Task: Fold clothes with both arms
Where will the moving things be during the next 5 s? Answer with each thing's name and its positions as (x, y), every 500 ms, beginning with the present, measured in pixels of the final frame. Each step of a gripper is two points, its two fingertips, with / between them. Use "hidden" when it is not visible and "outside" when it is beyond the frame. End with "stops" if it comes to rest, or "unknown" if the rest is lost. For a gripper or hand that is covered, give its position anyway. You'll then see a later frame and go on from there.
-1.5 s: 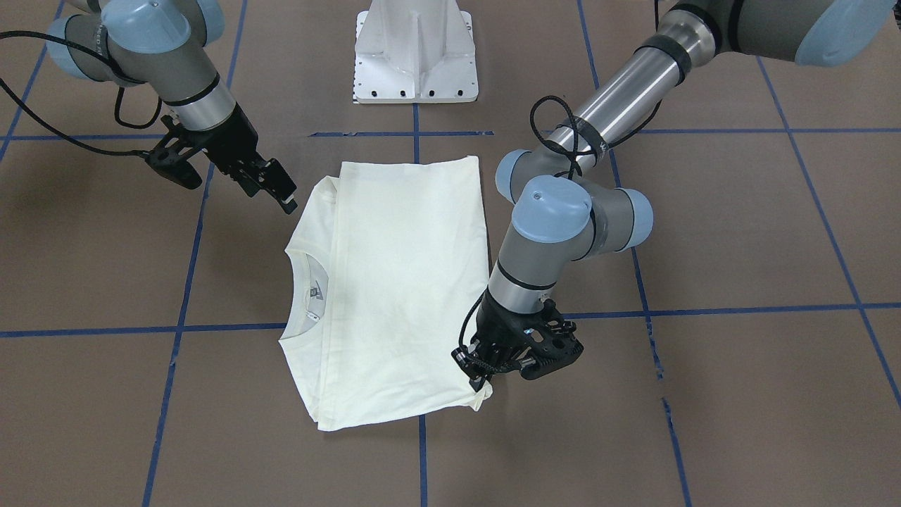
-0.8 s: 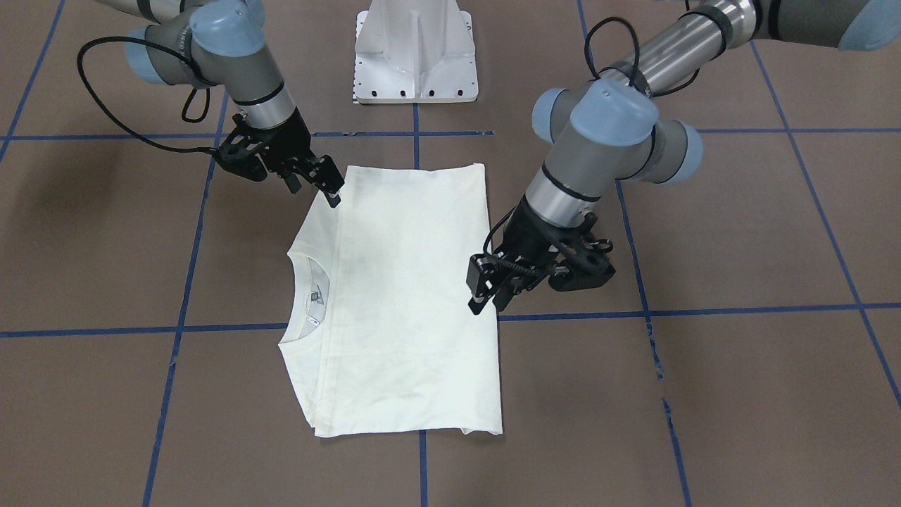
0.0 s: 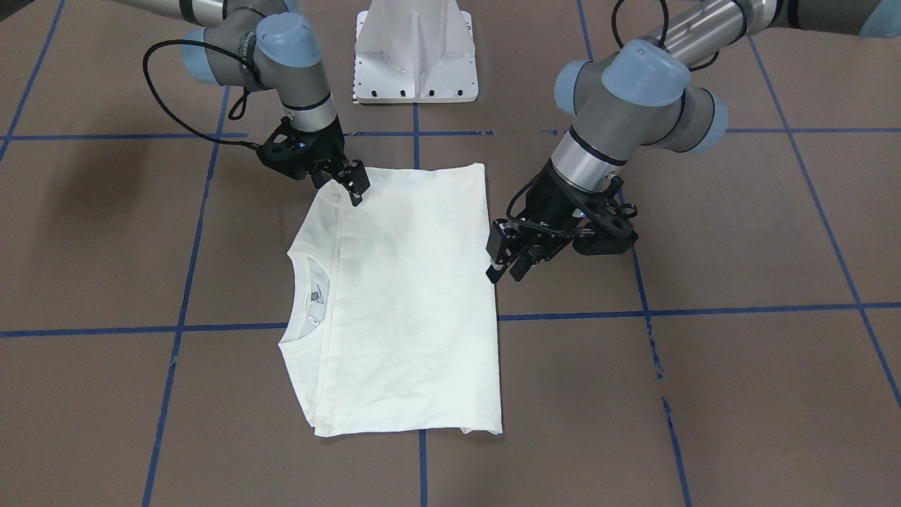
white T-shirt: (400, 301) (400, 301) (400, 301) (400, 301) (399, 296) (398, 294) (396, 292) (396, 289) (396, 281) (396, 274) (398, 262)
robot's left gripper: (513, 279)/(491, 281) (512, 279)/(489, 280) (512, 278)/(489, 280) (512, 273)/(489, 275) (495, 202)/(476, 207) (481, 166)/(464, 172) (481, 161)/(463, 167) (474, 156)/(461, 161) (468, 164)/(468, 164) (464, 136)/(464, 136) (459, 67)/(459, 67)
robot's right gripper: (359, 202)/(325, 185) (360, 195)/(331, 179) (350, 192)/(341, 187) (346, 185)/(345, 185) (339, 174)/(339, 174) (338, 171)/(337, 171) (338, 171)/(338, 171) (338, 171)/(338, 171) (339, 170)/(339, 170) (341, 159)/(340, 158) (335, 105)/(334, 105)

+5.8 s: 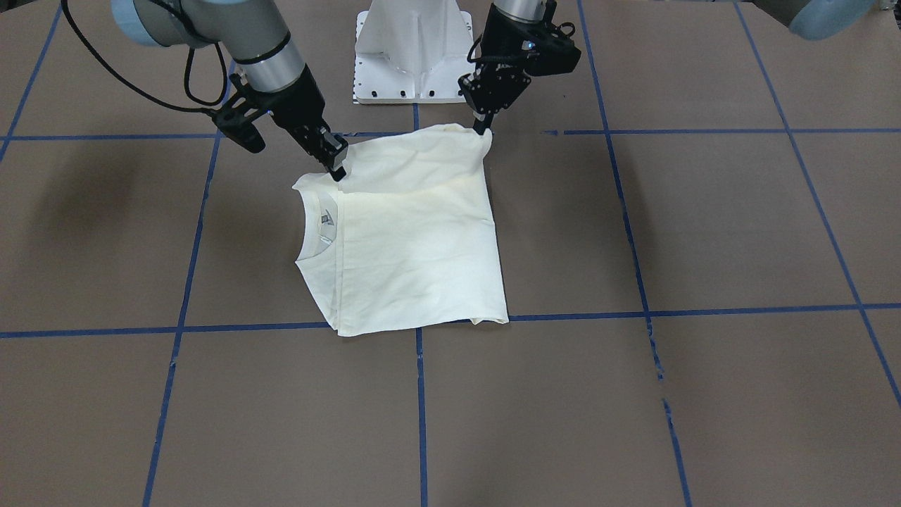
white T-shirt: (405, 237) (411, 258) (413, 273) (412, 275) (410, 277) (407, 280) (405, 278) (402, 275) (398, 275) stops
robot's left gripper: (482, 141)/(481, 142) (497, 222)/(496, 222) (502, 290)/(501, 291) (523, 314)/(511, 315) (507, 286)/(507, 286) (483, 261)/(482, 261) (466, 229)/(466, 229) (461, 208)/(461, 208) (462, 194)/(462, 193) (475, 166)/(475, 166) (461, 186)/(461, 186)
robot's right gripper: (341, 185)/(340, 184) (349, 252)/(348, 252) (352, 307)/(351, 307) (347, 316)/(346, 316) (346, 317)/(345, 317) (343, 319)/(343, 319) (345, 320)/(344, 319) (343, 321)/(342, 320) (339, 323)/(339, 322) (340, 334)/(325, 322) (323, 332)/(286, 304)

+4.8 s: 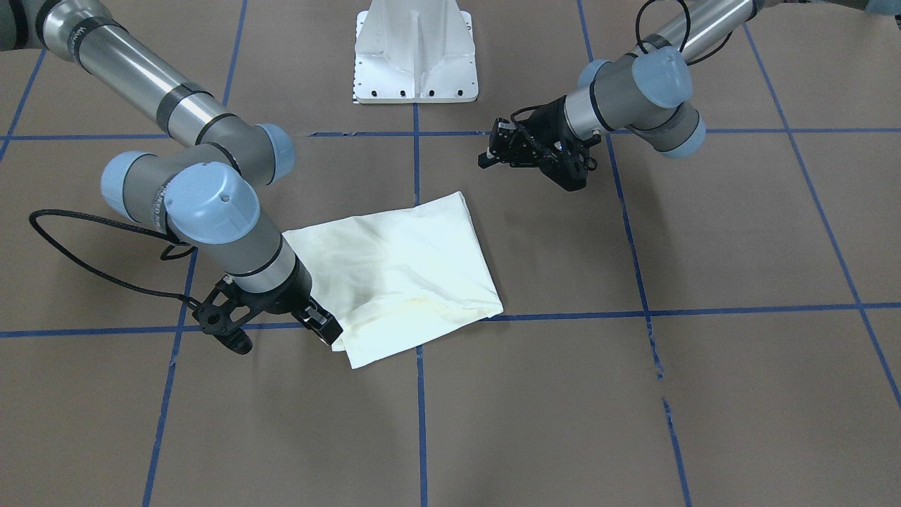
robot's left gripper: (476, 167)/(476, 167) (449, 215)/(449, 215) (448, 231)/(448, 231) (450, 223)/(450, 223) (458, 210)/(458, 210) (490, 188)/(490, 188) (554, 219)/(554, 219) (691, 249)/(688, 248) (832, 236)/(806, 228) (900, 224)/(848, 209) outside/(849, 203)
robot's right gripper: (332, 339)/(300, 315) (307, 319)/(268, 294) (298, 317)/(259, 292) (296, 316)/(257, 291) (295, 313)/(256, 289) (268, 303)/(230, 280) (177, 292)/(131, 280) (13, 272)/outside outside outside outside

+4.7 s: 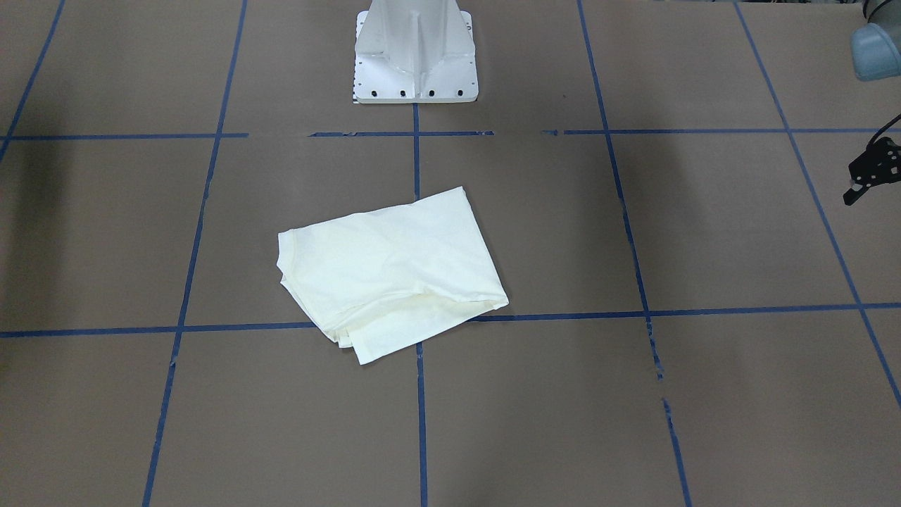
robot's left gripper: outside/(847, 204) outside/(851, 202) outside/(879, 205) outside/(892, 205) outside/(896, 187) outside/(888, 179) outside/(884, 170) outside/(876, 171) stops

